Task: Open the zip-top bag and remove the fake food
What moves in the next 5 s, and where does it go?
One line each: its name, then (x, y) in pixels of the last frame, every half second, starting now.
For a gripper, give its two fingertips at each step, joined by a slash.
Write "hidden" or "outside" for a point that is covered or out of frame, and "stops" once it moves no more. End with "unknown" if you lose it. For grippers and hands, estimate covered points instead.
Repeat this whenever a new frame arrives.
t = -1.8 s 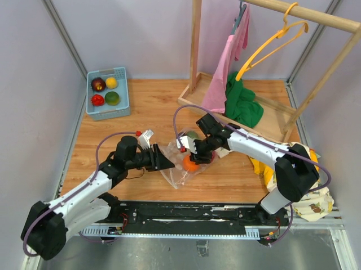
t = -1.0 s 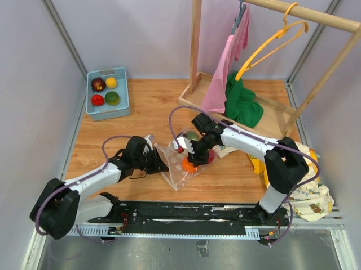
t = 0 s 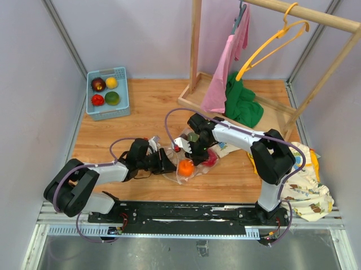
fake orange: (186, 168) (183, 168) (181, 170) (180, 172) (179, 172) (169, 166) (157, 156) (144, 140) (130, 128) (122, 118) (115, 108)
robot's left gripper: (173, 171)/(177, 169) (172, 170)/(179, 167) (175, 171)/(183, 169) (177, 172)/(186, 172) (177, 171)/(184, 170) (165, 167)/(173, 165) (155, 158)/(162, 154) (140, 140)/(149, 137) (123, 129)/(132, 125) (114, 118)/(123, 113) (108, 109)/(116, 104)
robot's right gripper: (195, 165)/(195, 164) (193, 166)/(193, 166) (189, 167)/(189, 167) (187, 167)/(187, 167) (187, 166)/(187, 166) (190, 163)/(190, 162) (191, 164)/(191, 159) (190, 165)/(189, 153) (190, 162)/(188, 149) (190, 152)/(188, 139) (190, 145)/(189, 133)

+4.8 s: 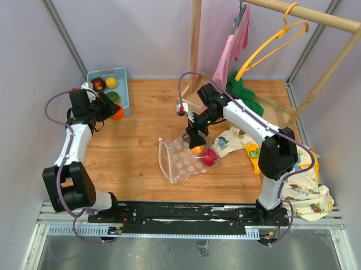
fake orange: (116, 111) (112, 103) (108, 96) (103, 97) (98, 104) (96, 108) stops
robot's left gripper: (111, 112)/(119, 107) (105, 102)/(113, 96) (103, 96)/(110, 90) (97, 98)/(105, 92) (92, 106)/(100, 100) (87, 108)/(99, 100) (84, 106)/(99, 96) (90, 107)/(103, 96) (112, 116)/(120, 108) (152, 140)/(162, 137) (165, 156)/(176, 153)
robot's right gripper: (190, 147)/(189, 135) (190, 141)/(190, 130) (189, 139)/(190, 129) (189, 140)/(190, 130) (190, 138)/(191, 129) (189, 138)/(191, 129) (190, 140)/(191, 131) (193, 141)/(193, 130) (202, 153)/(197, 139) (216, 164)/(209, 149) (216, 161)/(212, 147)

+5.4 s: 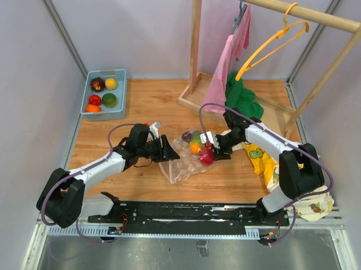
fake red apple: (206, 157) (205, 155) (206, 155) (207, 156) (203, 160) (197, 162) (198, 163) (192, 164) (188, 164) stops
robot's left gripper: (174, 159)/(179, 157) (181, 154)/(182, 154) (181, 150)/(182, 150) (182, 156)/(182, 156) (183, 156)/(183, 156) (182, 159)/(183, 159) (182, 159)/(182, 159) (183, 158)/(183, 158) (177, 154)/(184, 155) (158, 152)/(162, 152) (162, 159)/(163, 159)
robot's right gripper: (215, 160)/(212, 150) (214, 156)/(214, 156) (218, 151)/(218, 151) (216, 160)/(212, 146) (213, 162)/(210, 153) (207, 161)/(207, 160) (207, 164)/(203, 153) (199, 163)/(198, 162) (199, 161)/(198, 155) (200, 165)/(196, 154) (197, 167)/(194, 156)

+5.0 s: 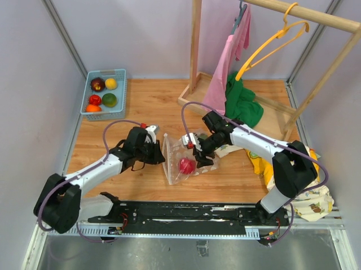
fake red apple: (187, 166) (187, 166) (186, 165) (185, 165) (184, 165) (180, 161) (171, 156) (157, 146) (130, 117) (110, 98) (105, 96)
robot's left gripper: (163, 159)/(165, 159) (173, 165)/(178, 167) (175, 166)/(184, 166) (178, 167)/(187, 166) (181, 164)/(190, 163) (178, 162)/(188, 161) (167, 157)/(177, 155) (153, 148)/(163, 143) (126, 121)/(135, 114) (104, 101)/(114, 92) (98, 103)/(109, 94)
robot's right gripper: (197, 167)/(193, 156) (196, 167)/(193, 158) (194, 166)/(193, 162) (193, 166)/(193, 165) (193, 167)/(193, 166) (193, 164)/(193, 164) (195, 161)/(195, 161) stops

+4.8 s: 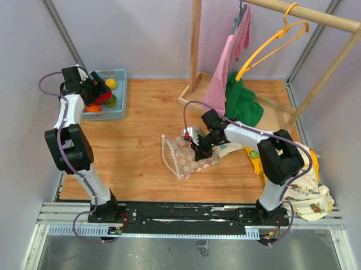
fake red apple: (104, 94) (106, 99) (108, 102) (107, 104) (110, 108) stops
robot's left gripper: (98, 98)/(109, 89) (97, 106)/(109, 97) (102, 107)/(114, 99) (100, 106)/(112, 98) (100, 106)/(113, 98) (97, 96)/(111, 87) (100, 89)/(114, 81) (109, 98)/(120, 91) (134, 118)/(144, 113) (149, 136)/(157, 132) (154, 149)/(159, 146)
robot's right gripper: (195, 160)/(195, 159) (194, 160)/(194, 159) (194, 160)/(194, 159) (194, 162)/(194, 158) (194, 163)/(194, 157) (194, 162)/(194, 156) (195, 161)/(194, 154) (197, 158)/(196, 149) (199, 153)/(198, 144) (202, 147)/(200, 136) (205, 144)/(202, 134)

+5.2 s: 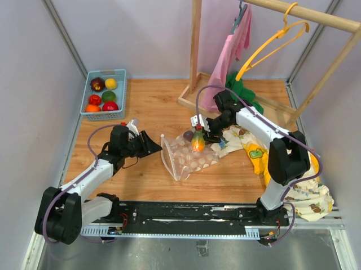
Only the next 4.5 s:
clear dotted zip-top bag: (188, 155) (188, 155) (188, 155) (188, 154) (188, 155) (187, 156) (186, 158) (184, 158) stops
green and orange fake mango: (198, 141) (198, 141) (198, 141) (200, 140) (201, 141) (199, 146) (198, 151) (197, 153) stops
dark purple fake plum: (188, 136) (188, 136) (188, 136) (190, 136) (189, 137) (186, 142) (184, 146) stops
pink shirt on grey hanger: (226, 63) (226, 61) (226, 59) (227, 54) stops
robot's left gripper: (158, 149)/(162, 148) (165, 154)/(168, 153) (167, 155)/(170, 153) (168, 154)/(171, 152) (168, 154)/(171, 153) (168, 153)/(171, 152) (171, 151)/(173, 150) (168, 151)/(172, 150) (170, 147)/(171, 147) (160, 147)/(166, 145)
robot's right gripper: (205, 144)/(203, 133) (206, 143)/(201, 133) (199, 136)/(195, 126) (193, 136)/(192, 131) (194, 136)/(194, 131) (193, 139)/(192, 138) (190, 149)/(189, 146) (189, 148)/(186, 141) (187, 146)/(187, 146) (187, 146)/(187, 146)

